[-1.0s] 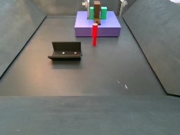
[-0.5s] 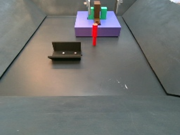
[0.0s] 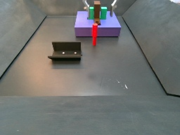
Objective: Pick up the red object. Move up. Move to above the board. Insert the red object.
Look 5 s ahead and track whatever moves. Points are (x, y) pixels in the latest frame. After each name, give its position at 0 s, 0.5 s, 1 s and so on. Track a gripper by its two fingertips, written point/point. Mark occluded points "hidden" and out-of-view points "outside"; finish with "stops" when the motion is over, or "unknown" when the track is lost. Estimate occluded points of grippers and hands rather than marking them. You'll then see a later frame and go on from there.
red peg: (95, 34) (95, 34) (95, 34) (95, 34) (95, 34) (95, 34) (95, 34) (95, 34) (96, 33) (98, 31) (99, 28)
gripper: (89, 16)/(109, 16) (88, 25)/(107, 25) (86, 28)/(104, 27) (86, 33)/(104, 32) (88, 33)/(107, 32) (89, 31)/(107, 31) (89, 32)/(107, 32) (89, 32)/(107, 32) (93, 30)/(102, 30) (94, 30)/(103, 30) (94, 27)/(102, 27)

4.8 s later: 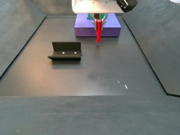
red peg: (99, 30) (99, 24) (102, 6) hidden hidden hidden (101, 0) (99, 3) (98, 7) (98, 10) (98, 12)
gripper: (94, 28)/(102, 28) (94, 25)/(102, 25) outside outside outside outside outside outside (93, 2)/(101, 3) (93, 6)/(101, 6) (93, 9)/(101, 9)

